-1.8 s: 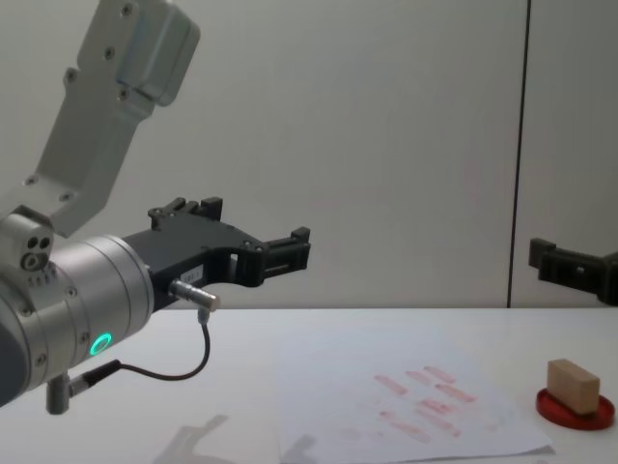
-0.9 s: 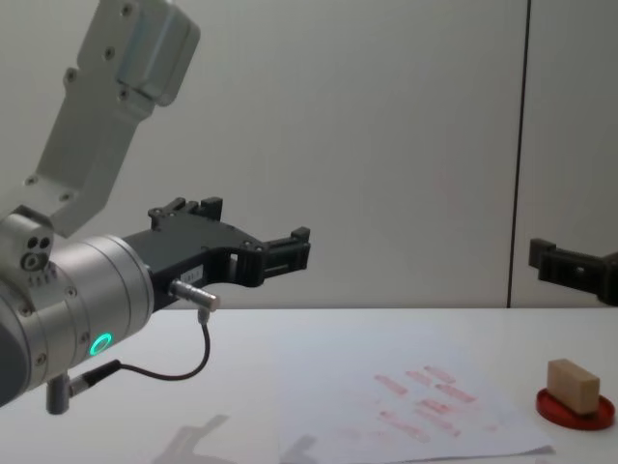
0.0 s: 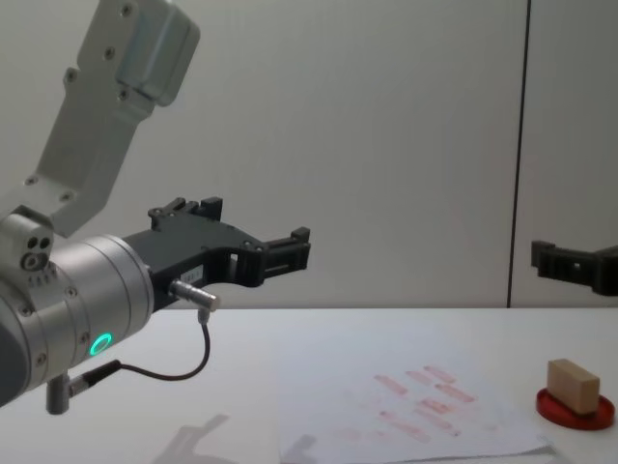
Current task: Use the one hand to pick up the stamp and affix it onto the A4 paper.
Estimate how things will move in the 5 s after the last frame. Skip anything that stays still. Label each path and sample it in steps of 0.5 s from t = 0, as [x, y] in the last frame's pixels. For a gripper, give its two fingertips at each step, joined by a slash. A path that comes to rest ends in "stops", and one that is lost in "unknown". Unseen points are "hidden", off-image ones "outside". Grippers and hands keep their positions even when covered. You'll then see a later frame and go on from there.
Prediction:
wooden block stamp: [574, 388] [574, 388] [574, 388] [574, 388] [575, 388] [577, 388] [580, 393] [580, 392] [558, 348] [512, 302] [464, 321]
right gripper: [538, 254]/[616, 239] [539, 273]/[616, 259] [537, 304]/[616, 292] [528, 333]/[616, 321] [538, 349]/[602, 340] [552, 363]/[582, 358] [560, 374]/[576, 369] [559, 373]/[576, 369] [538, 328]/[555, 324] [494, 282]/[510, 278] [446, 302]/[462, 298]

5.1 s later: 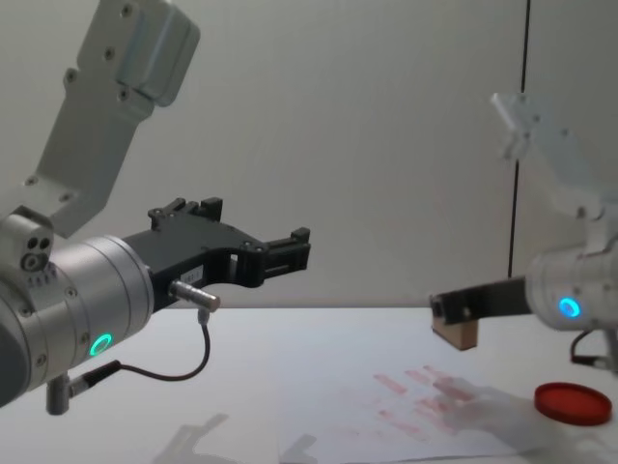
wooden block stamp: [454, 325] [408, 360] [400, 366] [399, 370] [401, 372] [399, 371] [391, 336] [429, 280] [492, 252] [558, 304] [581, 354]
right gripper: [436, 306]/[453, 303] [391, 343]/[408, 339] [382, 350]/[399, 347] [382, 353]/[398, 350] [384, 355]/[400, 351] [382, 355]/[398, 351] [374, 322]/[390, 318] [412, 264]/[428, 261] [475, 235]/[491, 232] [539, 286]/[555, 283] [561, 335]/[577, 333]

